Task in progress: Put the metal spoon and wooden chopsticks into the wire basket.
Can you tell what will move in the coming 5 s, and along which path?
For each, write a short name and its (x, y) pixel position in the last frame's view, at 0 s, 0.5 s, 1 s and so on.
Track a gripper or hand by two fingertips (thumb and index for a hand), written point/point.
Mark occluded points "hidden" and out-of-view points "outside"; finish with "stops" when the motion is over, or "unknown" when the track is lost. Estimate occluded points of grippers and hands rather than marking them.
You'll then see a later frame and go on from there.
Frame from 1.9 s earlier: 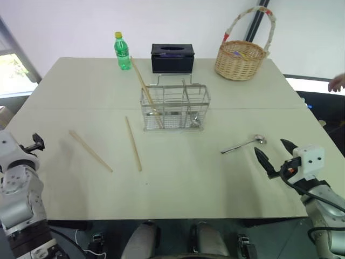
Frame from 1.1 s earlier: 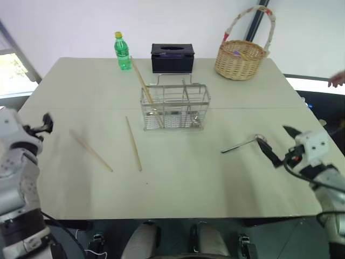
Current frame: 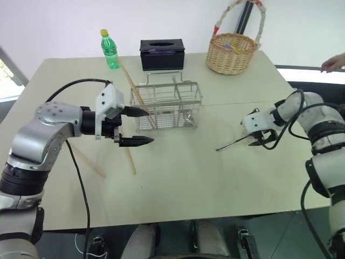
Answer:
metal spoon: (240, 140) (235, 140) (228, 140) (216, 59) (202, 60) (189, 89) (184, 100) (186, 101) (187, 101) (190, 101) (192, 101)
wooden chopstick: (83, 156) (84, 154) (84, 154) (85, 154) (85, 154) (85, 154) (85, 154) (87, 152) (88, 147) (90, 137) (81, 56)
wooden chopstick: (127, 146) (128, 145) (128, 145) (128, 145) (128, 145) (128, 145) (129, 144) (130, 144) (131, 144) (133, 143) (135, 143)
left gripper: (154, 140)/(149, 114) (152, 133)/(146, 107) (151, 125)/(143, 100) (149, 112)/(139, 88) (134, 92)/(118, 73) (115, 69)/(93, 56) (88, 66)/(64, 67) (83, 113)/(65, 119) (78, 127)/(67, 135) (75, 118)/(70, 121) (58, 31)/(54, 33)
right gripper: (248, 145)/(244, 127) (240, 143)/(238, 132) (230, 140)/(230, 138) (212, 69)/(214, 65) (203, 55)/(212, 46) (197, 61)/(214, 47) (203, 82)/(218, 59) (207, 128)/(214, 100) (209, 145)/(214, 116) (208, 142)/(214, 114) (207, 143)/(215, 117)
human hand: (327, 72)/(321, 72) (328, 77)/(321, 78) (328, 86)/(320, 87) outside outside outside outside outside outside (337, 87)/(331, 86) outside

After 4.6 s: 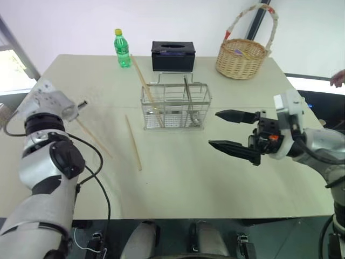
wooden chopstick: (90, 134) (79, 36) (125, 23) (149, 52) (153, 71) (155, 83) stops
wooden chopstick: (134, 143) (135, 143) (134, 143) (134, 143) (134, 143) (134, 143) (134, 143) (134, 143) (135, 142) (120, 131) (111, 5)
left gripper: (74, 117)/(71, 119) (53, 10)/(50, 11) outside (146, 11)/(142, 12) (146, 4)/(130, 4) outside outside (134, 120)/(120, 122) (130, 121)/(127, 121) (115, 109)/(112, 110) outside
right gripper: (208, 142)/(215, 114) (207, 144)/(215, 118) (209, 138)/(220, 115) (212, 133)/(225, 111) (211, 127)/(225, 106) (210, 129)/(223, 107) (209, 139)/(220, 115) (208, 149)/(218, 123) (208, 152)/(219, 126) (208, 148)/(218, 122) (207, 149)/(216, 123)
human hand: (337, 87)/(331, 86) outside (344, 86)/(340, 87) outside outside outside outside (343, 111)/(337, 112) stops

